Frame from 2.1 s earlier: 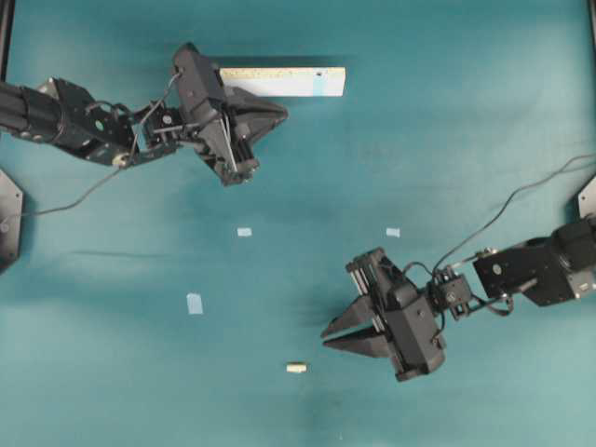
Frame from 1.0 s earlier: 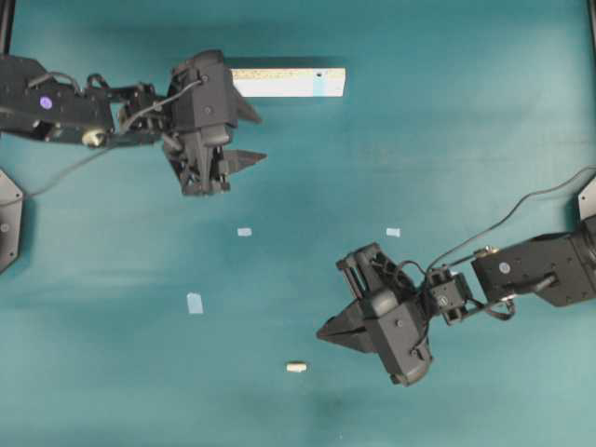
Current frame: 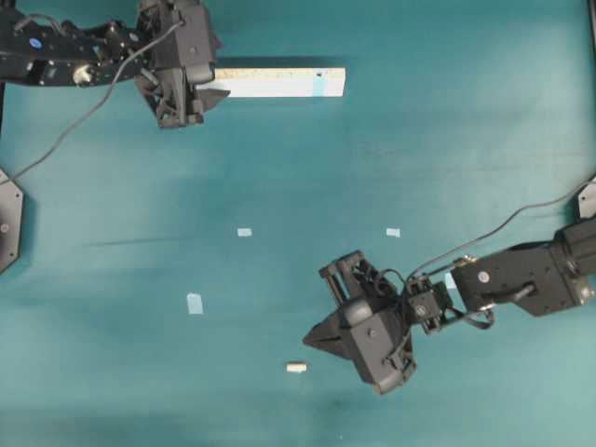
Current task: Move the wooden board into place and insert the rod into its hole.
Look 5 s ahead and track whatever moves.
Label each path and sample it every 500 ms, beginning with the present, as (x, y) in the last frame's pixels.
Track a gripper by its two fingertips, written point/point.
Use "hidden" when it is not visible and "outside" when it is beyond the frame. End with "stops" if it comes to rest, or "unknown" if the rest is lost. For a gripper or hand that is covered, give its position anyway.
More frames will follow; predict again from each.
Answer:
long white chipboard board: (259, 82) (259, 82) (260, 80) (261, 77) (266, 89) (291, 139) (319, 196) (330, 221) (321, 214) (319, 220) (319, 223)
robot's left gripper: (224, 35)/(234, 94) (232, 43)/(241, 100) (240, 59)/(246, 98) (246, 69)/(248, 86) (241, 71)/(243, 90) (281, 154)/(281, 174) (311, 215)/(310, 234) (298, 215)/(297, 234) (296, 200)/(296, 218) (297, 213)/(297, 230) (295, 213)/(295, 231)

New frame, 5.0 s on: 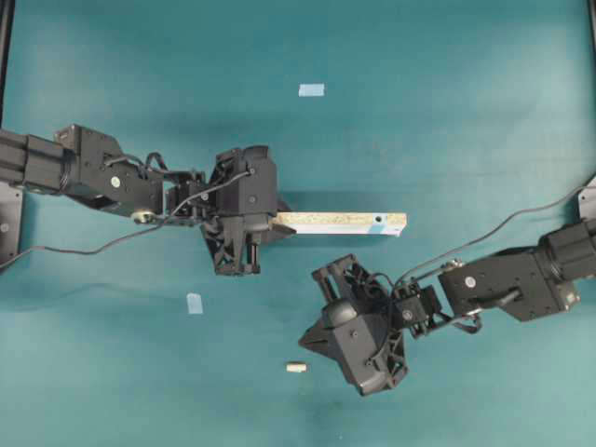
robot's left gripper: (295, 213)/(295, 231) (293, 200)/(294, 247) (286, 191)/(286, 241) (247, 193)/(245, 243) (260, 197)/(259, 245) (261, 199)/(262, 244) stops
robot's right gripper: (299, 349)/(299, 349) (299, 349)/(299, 349) (299, 349)/(298, 349) (287, 346)/(287, 346) (278, 383)/(277, 337) (266, 398)/(267, 336) (267, 392)/(272, 333) (270, 395)/(276, 340) (271, 385)/(274, 348) (272, 376)/(274, 355) (273, 375)/(274, 365)

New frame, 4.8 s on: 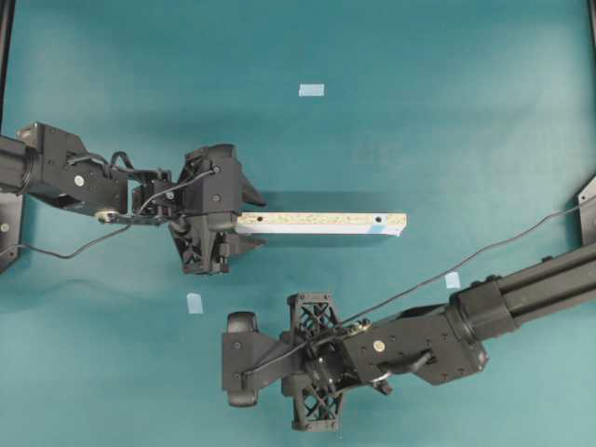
short wooden dowel rod: hidden hidden hidden (315, 272) (334, 247) (351, 222) (381, 199) (402, 201) (377, 208) stops
robot's left gripper: (265, 198)/(265, 243) (265, 198)/(265, 243) (265, 198)/(265, 243) (263, 208)/(264, 233) (263, 212)/(263, 232) (268, 214)/(268, 232) (273, 214)/(273, 232) stops
robot's right gripper: (273, 377)/(274, 362) (266, 370)/(266, 364) (245, 354)/(244, 346) (288, 301)/(287, 293) (322, 250)/(322, 243) (345, 228)/(344, 221) (384, 200)/(383, 194) (407, 203)/(406, 197) (380, 208)/(379, 202) (380, 209)/(380, 203) (382, 214)/(381, 208)

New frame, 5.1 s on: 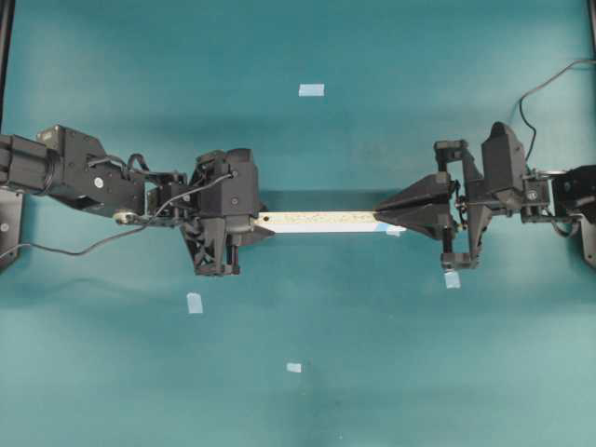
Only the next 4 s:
robot's left gripper: (273, 214)/(273, 233) (273, 214)/(273, 233) (273, 214)/(273, 233) (273, 214)/(273, 233) (273, 214)/(273, 233) (273, 214)/(273, 233) (273, 214)/(273, 233) (268, 203)/(268, 249) unknown
robot's right gripper: (382, 214)/(381, 208) (393, 219)/(393, 214) (391, 222)/(391, 217) (391, 221)/(390, 216) (392, 228)/(392, 228) (390, 247)/(387, 203) (397, 241)/(395, 193) (409, 232)/(407, 182) unknown

